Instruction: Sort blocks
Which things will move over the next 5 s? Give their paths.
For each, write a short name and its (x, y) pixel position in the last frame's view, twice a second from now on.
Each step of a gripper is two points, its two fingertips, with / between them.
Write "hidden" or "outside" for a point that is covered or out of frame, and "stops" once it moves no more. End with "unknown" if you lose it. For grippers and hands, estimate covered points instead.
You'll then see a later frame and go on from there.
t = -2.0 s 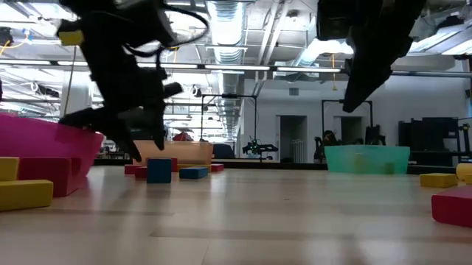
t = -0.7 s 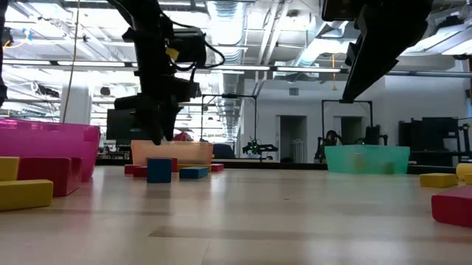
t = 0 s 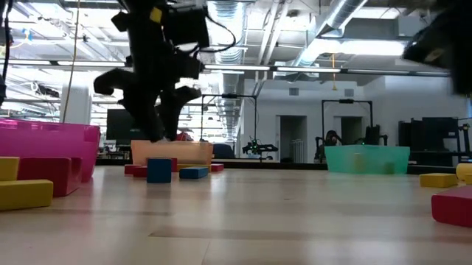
long red block: (463, 205) (463, 205) (462, 207) (431, 172) (355, 82) hidden hidden hidden hidden hidden hidden
robot's left gripper: (171, 141)/(155, 142) (177, 134)/(156, 135) (174, 132)/(151, 133) (175, 130)/(151, 131) (198, 108)/(172, 112) outside outside outside outside outside outside
robot's right gripper: outside/(469, 89) outside/(433, 157) outside/(438, 199) outside/(442, 208) (360, 129)/(339, 130) outside outside outside outside outside outside

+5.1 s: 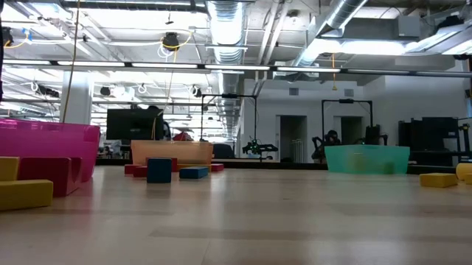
long red block: hidden hidden hidden hidden hidden (27, 113) (43, 126) (59, 139) hidden hidden hidden
robot's left gripper: outside outside outside outside (56, 64)/(47, 61) (10, 97)/(0, 97) (23, 121)/(13, 122) (79, 106)/(66, 108) (112, 86)/(94, 96) (103, 56)/(79, 54) (49, 54)/outside

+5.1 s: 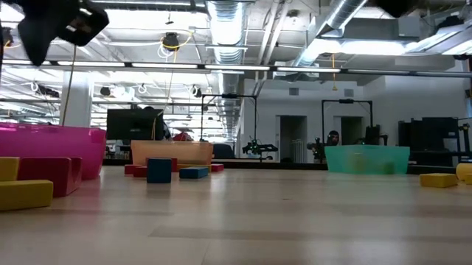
long blue block: hidden hidden hidden hidden hidden (371, 13) (277, 7) (228, 2) (222, 7) (220, 18) (201, 55)
robot's left gripper: (34, 61)/outside outside (2, 78)/outside (88, 50)/(16, 20) (168, 45)/(137, 29) outside outside outside outside (221, 10)/(218, 10) (205, 61)/(204, 63)
robot's right gripper: outside outside outside outside outside outside/(367, 11) (266, 5)/(263, 12) outside/(227, 5) (230, 13)/(231, 18) (232, 21)/(233, 25) (294, 67)/(292, 69)

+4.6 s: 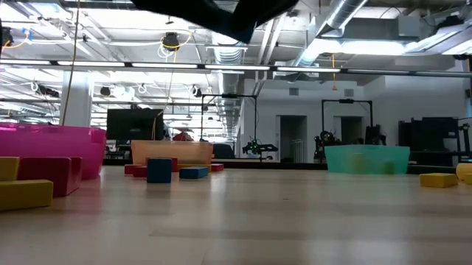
long blue block: (220, 20) (196, 64) (176, 95) (164, 124) hidden hidden hidden hidden hidden hidden hidden
robot's left gripper: (219, 20)/(216, 21) (201, 64)/(200, 66) (174, 92)/(174, 93) (163, 124)/(164, 125) (162, 143)/(163, 145) (167, 126)/(169, 128) (176, 89)/(176, 88) (181, 64)/(177, 60) (203, 36)/(192, 27) (229, 24)/(206, 24) outside
robot's right gripper: (235, 25)/(237, 30) (311, 71)/(308, 72) (397, 58)/(381, 59) outside outside outside outside outside outside (434, 72)/(409, 80) outside

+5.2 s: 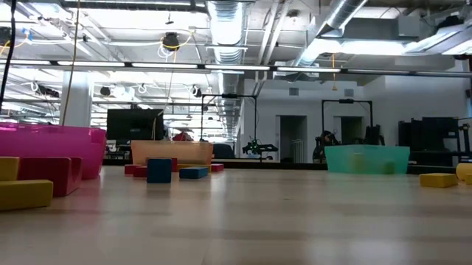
robot's right gripper: outside outside outside outside outside outside outside outside outside outside outside/(274, 7)

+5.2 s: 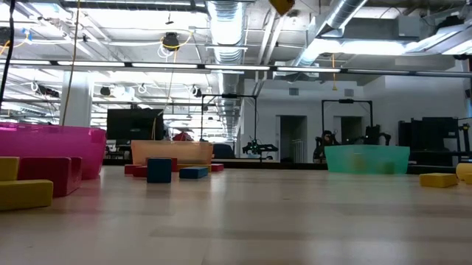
long yellow block: (280, 2) hidden hidden hidden (281, 32) (298, 66) (314, 100) (337, 120) (364, 130) hidden hidden
robot's left gripper: outside outside outside outside outside (162, 34)/(146, 31) (111, 30)/(83, 23) (83, 13)/(46, 2) outside outside outside
robot's right gripper: outside (273, 8)/(273, 9) (267, 9)/(269, 10) (266, 11)/(268, 12) (283, 57)/(285, 55) (310, 102)/(312, 98) (323, 122)/(325, 120) (339, 139)/(343, 139) (364, 142)/(371, 142) (367, 156)/(373, 156) (363, 141)/(376, 142)

